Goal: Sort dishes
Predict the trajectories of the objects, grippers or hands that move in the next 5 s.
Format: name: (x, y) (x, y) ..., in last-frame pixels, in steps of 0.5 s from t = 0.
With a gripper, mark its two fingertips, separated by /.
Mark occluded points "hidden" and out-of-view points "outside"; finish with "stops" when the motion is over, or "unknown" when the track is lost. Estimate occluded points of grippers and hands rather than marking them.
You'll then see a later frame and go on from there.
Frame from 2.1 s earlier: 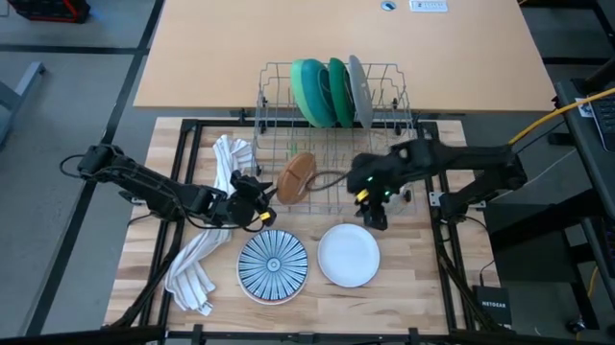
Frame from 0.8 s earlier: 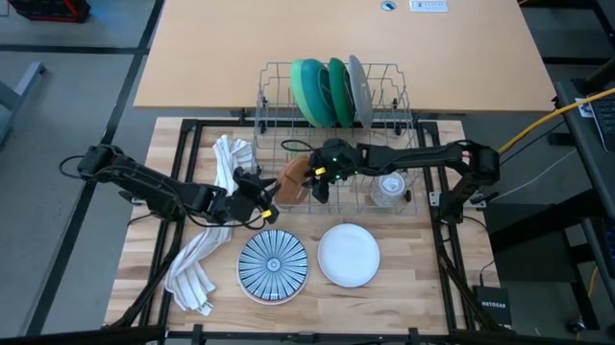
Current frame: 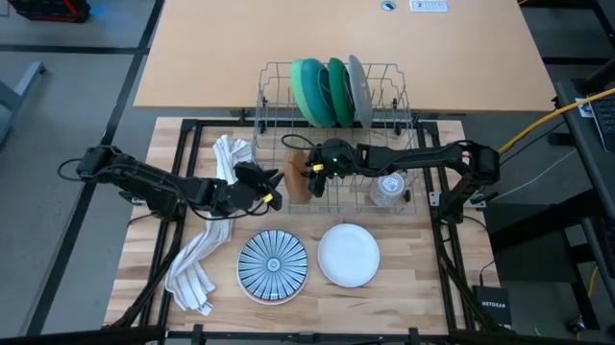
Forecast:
robot's left gripper: (279, 171)/(284, 174) (278, 159)/(283, 162) (281, 162)/(285, 165) (282, 161)/(287, 164) (286, 164)/(290, 168) (286, 174)/(289, 179) (284, 168)/(288, 172) (290, 171)/(294, 176) (293, 169)/(296, 174) (293, 169)/(296, 174) (298, 171)/(301, 176)
robot's right gripper: (302, 171)/(306, 163) (302, 164)/(307, 156) (301, 169)/(306, 162) (306, 179)/(309, 170) (305, 182)/(308, 173) (306, 189)/(308, 179) (306, 198)/(307, 188) (306, 202)/(307, 193) (306, 201)/(307, 192) (306, 188)/(309, 179) (308, 183)/(311, 174)

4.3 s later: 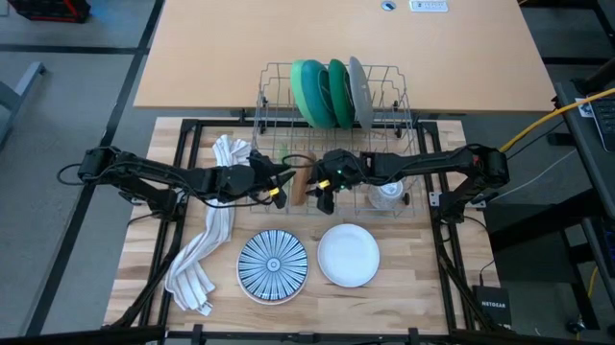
brown wooden plate: (304, 178) (304, 174) (304, 170) (303, 166) (301, 160) stops
robot's left gripper: (293, 169)/(296, 173) (296, 172)/(299, 177) (298, 164)/(301, 169) (294, 165)/(297, 170) (291, 169)/(297, 179) (291, 187)/(296, 199) (311, 216)/(312, 231) (335, 261)/(332, 276) (334, 268)/(331, 279) (330, 274)/(326, 284) (332, 266)/(327, 275)
robot's right gripper: (306, 191)/(308, 182) (307, 185)/(310, 175) (309, 179)/(313, 169) (310, 180)/(313, 170) (311, 180)/(315, 171) (323, 185)/(326, 176) (348, 209)/(350, 199) (381, 266)/(381, 255) (395, 283)/(395, 272) stops

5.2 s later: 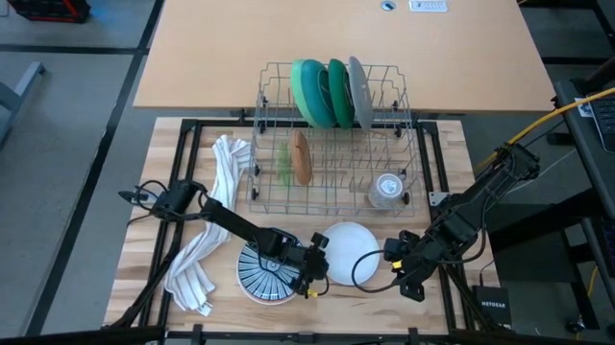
white plate: (349, 253) (344, 253) (340, 252) (338, 253) (336, 252) (340, 254) (346, 239) (352, 219) (353, 178) (344, 157) (332, 159)
robot's left gripper: (328, 266)/(325, 274) (326, 272)/(326, 273) (331, 281)/(331, 282) (332, 280)/(332, 281) (331, 282)/(331, 282) (334, 282)/(334, 283) (347, 286)/(347, 286) (356, 268)/(356, 268) (353, 196)/(353, 196) (344, 161)/(344, 161) (332, 156)/(332, 156)
robot's right gripper: (393, 284)/(394, 272) (393, 284)/(394, 272) (393, 284)/(394, 272) (393, 284)/(394, 272) (393, 284)/(394, 272) (393, 284)/(394, 272) (394, 279)/(393, 267) (403, 239)/(400, 226) (402, 186)/(405, 173) (409, 177)/(412, 165) (405, 180)/(408, 170)

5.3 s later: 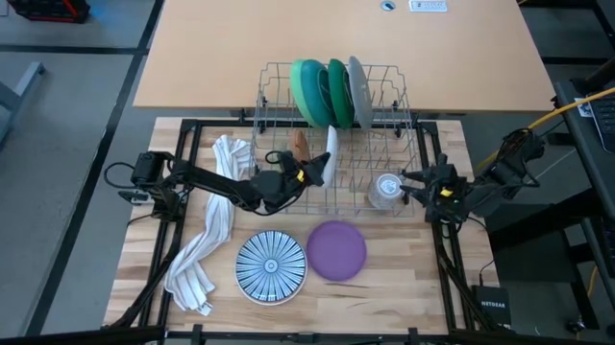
robot's left gripper: (330, 154)/(330, 154) (326, 159)/(327, 158) (325, 154)/(326, 154) (324, 156)/(328, 155) (325, 156)/(328, 156) (321, 151)/(324, 151) (305, 121)/(309, 123) (295, 126)/(300, 128) (297, 136)/(302, 138) (300, 145)/(305, 148) (302, 153)/(307, 156)
robot's right gripper: (400, 186)/(403, 176) (397, 198)/(399, 187) (394, 207)/(396, 195) (389, 212)/(391, 201) stops

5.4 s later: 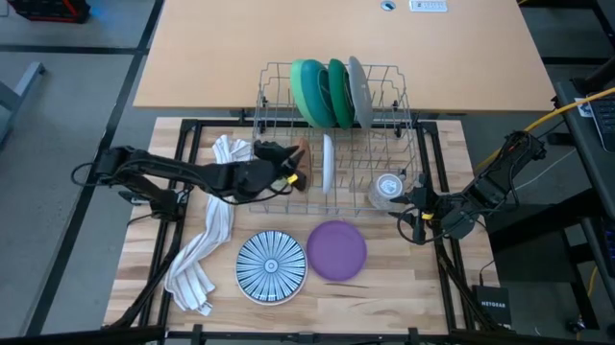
robot's left gripper: (301, 149)/(305, 152) (316, 217)/(318, 222) (335, 271)/(335, 277) (331, 281)/(329, 287) (333, 273)/(329, 286) (326, 270)/(322, 282) (328, 266)/(324, 277) (333, 281)/(333, 281) (335, 284)/(335, 284) (328, 280)/(327, 280) (328, 273)/(327, 279)
robot's right gripper: (389, 213)/(391, 201) (391, 222)/(392, 211) (392, 227)/(392, 216) stops

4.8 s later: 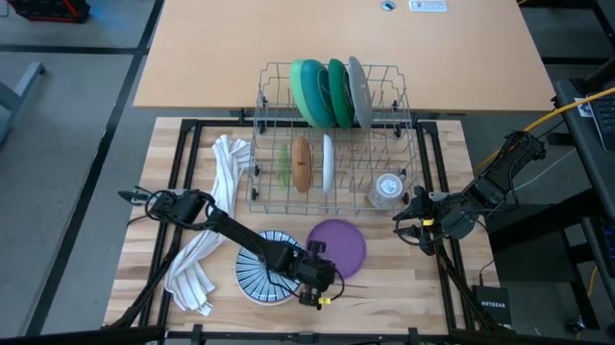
white plate: (328, 164) (328, 164) (328, 164) (328, 164) (328, 164) (328, 164) (328, 164) (318, 162) stops
purple plate: (336, 249) (339, 251) (341, 252) (353, 247) (369, 218) (371, 165) (359, 159) (351, 159) (348, 164) stops
robot's left gripper: (328, 274)/(327, 279) (327, 272)/(326, 278) (334, 277)/(334, 277) (354, 279)/(354, 279) (376, 231)/(376, 231) (377, 175)/(377, 175) (368, 162)/(368, 162) (359, 162)/(359, 162) (353, 167)/(354, 167) (352, 165)/(352, 165) (351, 162)/(351, 162)
robot's right gripper: (394, 231)/(394, 220) (394, 231)/(393, 220) (394, 231)/(394, 220) (402, 222)/(400, 211) (410, 183)/(411, 172) (412, 179)/(414, 168) (412, 179)/(414, 169) (408, 184)/(410, 174) (395, 195)/(398, 185) (393, 192)/(395, 182) (379, 182)/(382, 175)

